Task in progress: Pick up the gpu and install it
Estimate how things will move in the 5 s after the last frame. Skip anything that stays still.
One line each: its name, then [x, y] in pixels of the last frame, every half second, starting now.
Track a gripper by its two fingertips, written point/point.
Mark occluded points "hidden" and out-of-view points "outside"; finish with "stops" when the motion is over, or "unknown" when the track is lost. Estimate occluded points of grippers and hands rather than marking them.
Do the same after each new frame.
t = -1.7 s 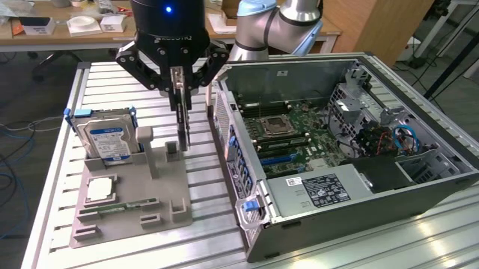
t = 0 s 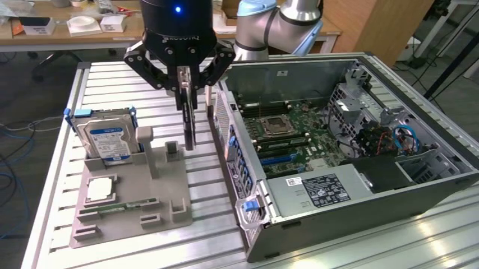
black graphics card: [187, 108] [189, 108] [191, 108] [192, 108] [194, 108] [196, 108] [197, 107] [199, 107] [201, 107] stops
gripper: [192, 106]/[181, 107] [194, 106]/[183, 106] [196, 105]/[184, 106] [197, 105]/[186, 106] [199, 105]/[187, 106] [200, 105]/[189, 106] [202, 105]/[191, 106] [203, 105]/[192, 105] [205, 105]/[194, 105] stops

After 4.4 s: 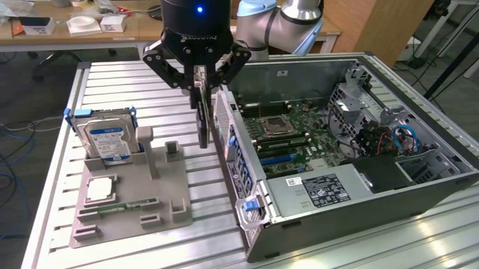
black graphics card: [202, 107] [203, 106] [205, 106] [207, 106] [208, 106] [210, 106] [211, 106] [212, 106] stops
gripper: [206, 104]/[195, 105] [207, 104]/[196, 105] [209, 104]/[198, 105] [210, 104]/[199, 105] [212, 104]/[201, 105] [213, 104]/[202, 104] [214, 104]/[203, 104] [216, 103]/[205, 104] stops

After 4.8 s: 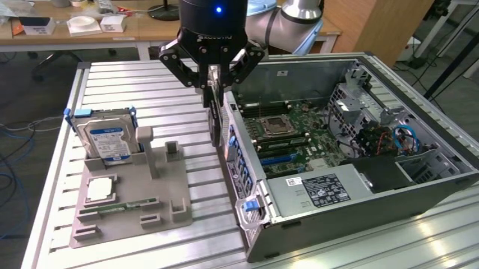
black graphics card: [215, 105] [217, 105] [219, 105] [221, 105] [223, 105] [225, 105] [227, 104] [229, 104] stops
gripper: [218, 103]/[207, 104] [220, 103]/[209, 104] [221, 103]/[211, 104] [223, 103]/[213, 103] [225, 103]/[214, 103] [227, 102]/[216, 103] [229, 102]/[218, 103] [230, 102]/[220, 103] stops

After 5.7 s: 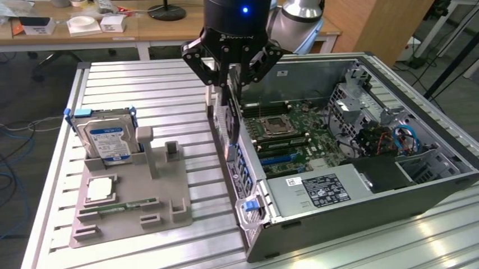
black graphics card: [234, 104] [235, 104] [236, 103] [237, 103] [239, 103] [239, 103] [240, 103] [241, 103] stops
gripper: [234, 102]/[224, 102] [235, 101]/[225, 102] [237, 101]/[226, 102] [238, 101]/[228, 102] [239, 101]/[229, 102] [240, 101]/[230, 102] [240, 101]/[230, 102] [241, 101]/[231, 102] stops

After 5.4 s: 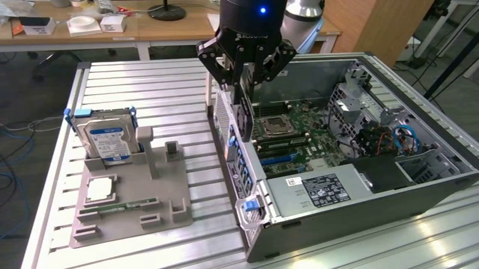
black graphics card: [245, 102] [246, 102] [247, 102] [248, 102] [249, 102] [251, 102] [251, 102] [251, 102] [252, 102] [257, 102] [260, 102]
gripper: [246, 100]/[235, 101] [247, 100]/[237, 101] [248, 100]/[238, 101] [248, 100]/[238, 101] [249, 100]/[239, 101] [251, 100]/[240, 101] [251, 100]/[241, 101] [251, 100]/[241, 101] [251, 100]/[241, 101] [256, 99]/[246, 100] [259, 99]/[249, 100]

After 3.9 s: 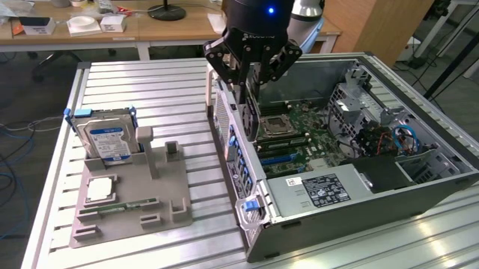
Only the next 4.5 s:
black graphics card: [251, 102] [256, 102] [259, 102] [261, 102] stops
gripper: [251, 100]/[241, 101] [255, 100]/[245, 100] [258, 99]/[249, 100] [259, 99]/[250, 100] [260, 99]/[250, 100] stops

